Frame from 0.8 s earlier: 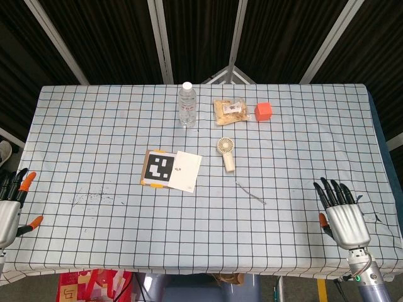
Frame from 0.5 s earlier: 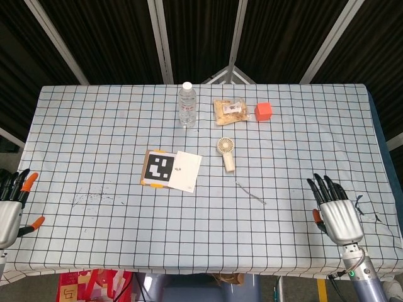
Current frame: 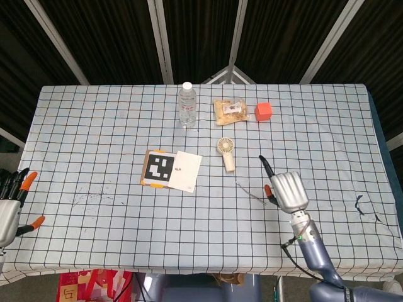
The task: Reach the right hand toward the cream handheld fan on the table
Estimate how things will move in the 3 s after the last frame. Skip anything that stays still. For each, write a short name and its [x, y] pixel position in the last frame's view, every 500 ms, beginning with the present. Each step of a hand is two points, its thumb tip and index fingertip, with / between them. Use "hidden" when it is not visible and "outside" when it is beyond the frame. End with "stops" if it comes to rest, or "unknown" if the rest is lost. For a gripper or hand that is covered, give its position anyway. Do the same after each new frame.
right robot hand: [266, 186]/[260, 156] [238, 182]/[231, 159] [235, 179]/[229, 156] [233, 178]/[228, 154] [235, 179]/[229, 155] [240, 179]/[234, 154] [251, 178]/[245, 150]

